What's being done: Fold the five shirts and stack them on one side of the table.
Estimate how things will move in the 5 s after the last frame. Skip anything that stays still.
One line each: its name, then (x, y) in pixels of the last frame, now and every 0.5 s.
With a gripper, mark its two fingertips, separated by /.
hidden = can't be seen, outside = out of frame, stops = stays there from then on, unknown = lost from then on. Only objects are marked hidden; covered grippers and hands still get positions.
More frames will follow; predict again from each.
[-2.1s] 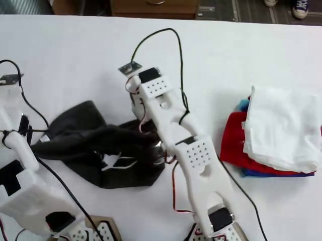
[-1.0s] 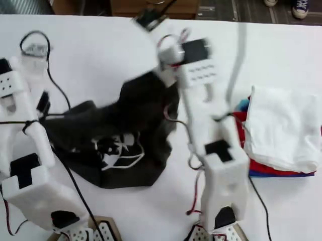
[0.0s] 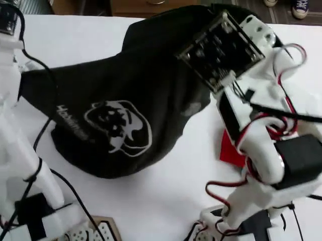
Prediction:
black printed T-shirt: (136, 91) (150, 99) (164, 107) (179, 115) (182, 120) (172, 117) (147, 108) (138, 109) (138, 112) (141, 126) (143, 138)
left gripper: (18, 85)/(22, 83) (14, 95)/(18, 95) (10, 105)/(14, 107) (6, 114)/(10, 118) (3, 112)/(7, 116) (8, 99)/(12, 102) (25, 78)/(30, 80) (38, 76)/(43, 77) (47, 82)/(52, 81) (52, 103)/(57, 103) (57, 113)/(61, 114)
right gripper: (240, 27)/(234, 30) (262, 33)/(255, 36) (283, 40)/(277, 43) (305, 47)/(298, 49) (314, 54)/(308, 56) (300, 40)/(294, 42) (251, 14)/(245, 18) (219, 23)/(213, 27) (210, 34)/(205, 37) (206, 55)/(202, 59) (211, 85)/(207, 88)

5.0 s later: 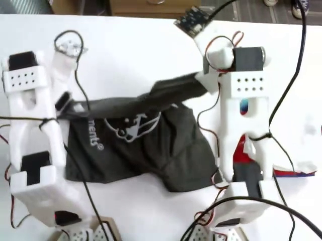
black printed T-shirt: (143, 138) (143, 140) (143, 142) stops
left gripper: (57, 113)/(61, 114) (62, 130)/(66, 131) (67, 146)/(71, 148) (71, 162)/(75, 164) (68, 163)/(80, 171) (55, 141)/(71, 147) (53, 129)/(68, 133) (55, 121)/(67, 124) (57, 113)/(65, 114) (57, 110)/(64, 110) (61, 113)/(69, 114)
right gripper: (211, 85)/(207, 88) (211, 109)/(207, 113) (212, 134)/(208, 137) (212, 159)/(208, 162) (216, 156)/(205, 163) (223, 146)/(209, 153) (220, 135)/(206, 143) (214, 125)/(202, 133) (209, 115)/(197, 123) (190, 112)/(178, 119) (183, 114)/(178, 118)

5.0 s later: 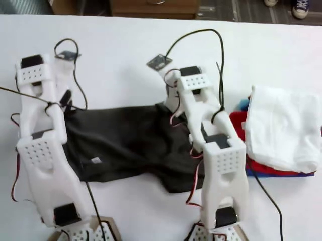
black printed T-shirt: (140, 144) (141, 139) (141, 135) (141, 131) stops
left gripper: (61, 113)/(69, 114) (58, 110)/(68, 109) (55, 107)/(66, 103) (54, 104)/(66, 99) (59, 107)/(71, 103) (46, 100)/(58, 95) (51, 102)/(65, 98) (71, 123)/(88, 127) (80, 135)/(96, 142) (85, 144)/(99, 153) (86, 152)/(95, 158)
right gripper: (183, 114)/(178, 118) (190, 106)/(185, 109) (196, 97)/(192, 100) (202, 90)/(198, 93) (203, 90)/(198, 93) (205, 91)/(198, 95) (217, 101)/(206, 108) (220, 142)/(209, 150) (220, 155)/(209, 162) (221, 158)/(210, 165) (221, 160)/(210, 167)

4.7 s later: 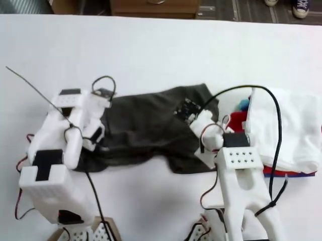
black printed T-shirt: (144, 131) (143, 133) (143, 133) (143, 133) (143, 133) (143, 133) (142, 133) (140, 135) (139, 136) stops
left gripper: (87, 147)/(101, 157) (85, 155)/(91, 159) (81, 158)/(87, 162) (81, 163)/(90, 171) (80, 158)/(92, 168) (81, 155)/(93, 165) (80, 156)/(93, 167) (77, 164)/(90, 174) (75, 167)/(88, 177) (75, 154)/(89, 163) (75, 140)/(91, 149)

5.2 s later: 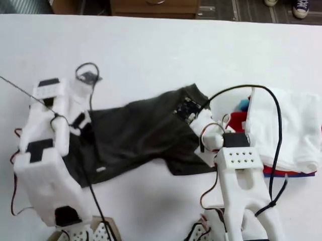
left gripper: (74, 134)/(91, 143) (77, 126)/(93, 137) (79, 118)/(95, 130) (80, 120)/(96, 131) (82, 123)/(98, 132) stops
right gripper: (221, 159)/(210, 166) (210, 154)/(200, 162) (199, 148)/(190, 158) (194, 146)/(187, 157) (190, 144)/(184, 156) (186, 145)/(181, 157) (184, 146)/(180, 158) (184, 143)/(179, 155) (183, 139)/(178, 150) (178, 126)/(172, 137) (181, 131)/(176, 143)

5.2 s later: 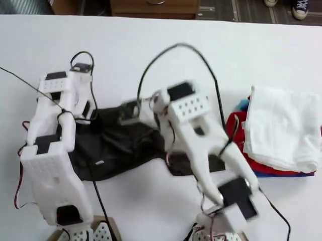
left gripper: (82, 123)/(99, 132) (82, 123)/(99, 132) (82, 123)/(99, 132) (82, 123)/(99, 132) (82, 123)/(99, 132) (82, 123)/(99, 132) (82, 123)/(99, 132) (79, 123)/(96, 131) (73, 122)/(89, 128) (66, 122)/(82, 126) (62, 122)/(78, 124)
right gripper: (185, 138)/(180, 150) (188, 167)/(184, 178) (189, 163)/(186, 171) (188, 150)/(186, 155) (179, 122)/(177, 127) (184, 112)/(181, 117) (192, 106)/(189, 112) (198, 105)/(194, 111) (201, 112)/(195, 119) (204, 118)/(196, 127) (206, 122)/(197, 131)

